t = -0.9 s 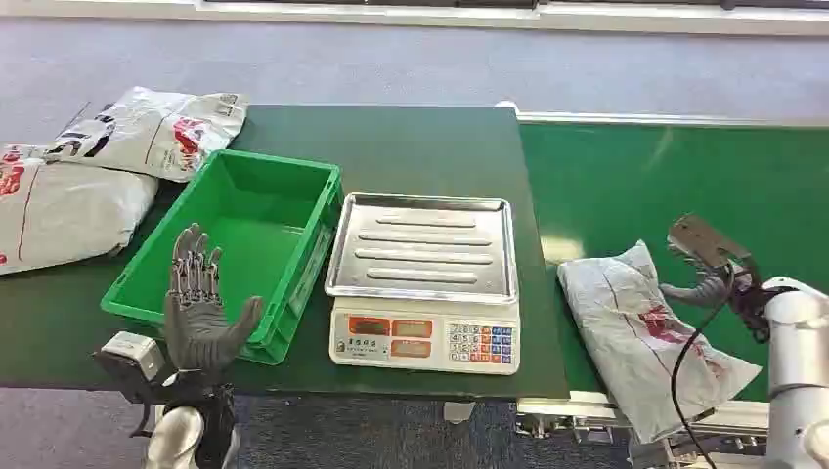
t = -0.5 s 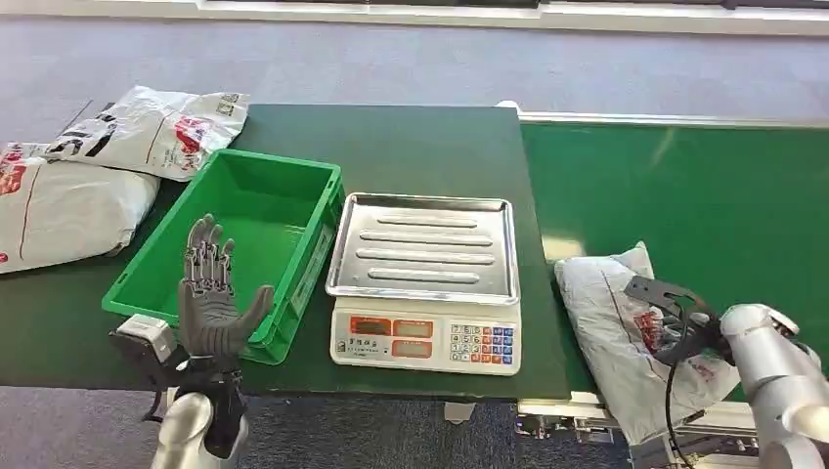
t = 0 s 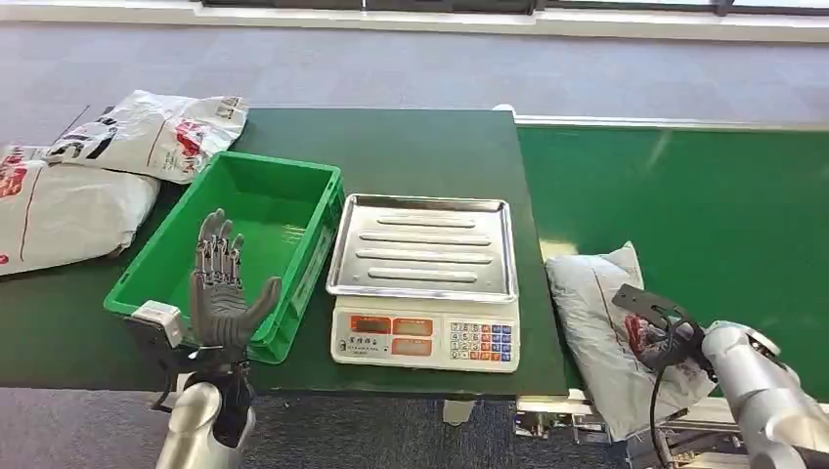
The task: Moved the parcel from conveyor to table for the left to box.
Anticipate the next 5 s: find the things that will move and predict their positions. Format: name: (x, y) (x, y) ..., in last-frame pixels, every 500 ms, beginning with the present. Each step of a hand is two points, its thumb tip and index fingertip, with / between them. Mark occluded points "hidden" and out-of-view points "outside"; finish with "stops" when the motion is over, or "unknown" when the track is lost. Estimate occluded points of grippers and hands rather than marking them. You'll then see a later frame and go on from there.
white plastic parcel with red print: (627, 339) (620, 341) (613, 333) (635, 298) (699, 228) (528, 189) (476, 217) (472, 235) (481, 243) (492, 251) (499, 255)
left robot hand: (275, 280)/(240, 237) (274, 284)/(237, 241) (272, 292)/(236, 247) (267, 293)/(229, 246) (257, 285)/(216, 236) (232, 268)/(181, 221) (200, 264)/(140, 223) (184, 266)/(123, 228) (257, 252)/(207, 202) (352, 233)/(315, 167) (429, 246)/(404, 174)
right robot hand: (641, 358)/(635, 324) (629, 352)/(624, 325) (620, 330)/(629, 309) (635, 289)/(655, 271) (683, 225)/(705, 208) (541, 175)/(563, 155) (476, 167)/(501, 150) (468, 182)/(491, 164) (517, 179)/(557, 162) (579, 171)/(642, 156) (641, 218)/(720, 211)

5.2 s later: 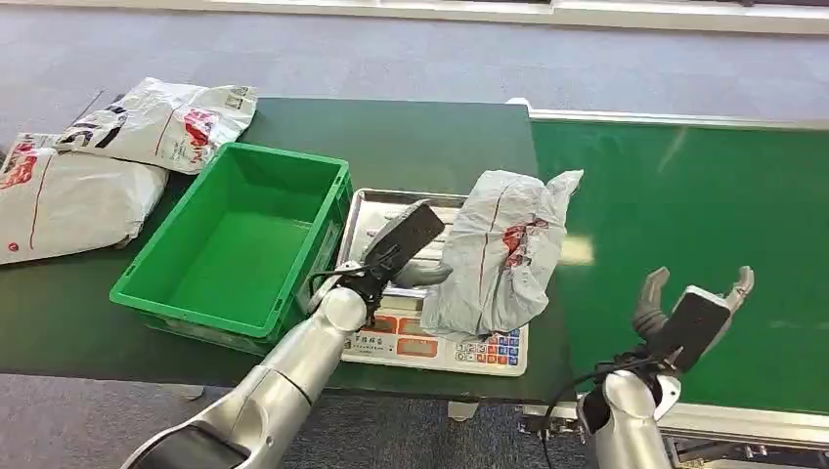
white plastic parcel with red print: (499, 254) (504, 254) (510, 254) (519, 259) (511, 258) (508, 254) (515, 248) (445, 210) (280, 164) (188, 188) (211, 244)
left robot hand: (449, 271)/(429, 201) (479, 288)/(459, 213) (508, 302)/(487, 222) (521, 314)/(516, 264) (512, 316)/(513, 275) (498, 311)/(502, 279) (490, 302)/(491, 280) (407, 235)/(400, 210) (228, 169)/(201, 139) (134, 190)/(87, 157) (168, 208)/(102, 160)
right robot hand: (665, 269)/(747, 268) (738, 292)/(789, 304) (813, 314)/(822, 342) (826, 328)/(827, 366) (825, 330)/(827, 368) (825, 327)/(827, 365) (827, 319)/(827, 360) (827, 329)/(827, 372) (826, 347)/(827, 393) outside outside

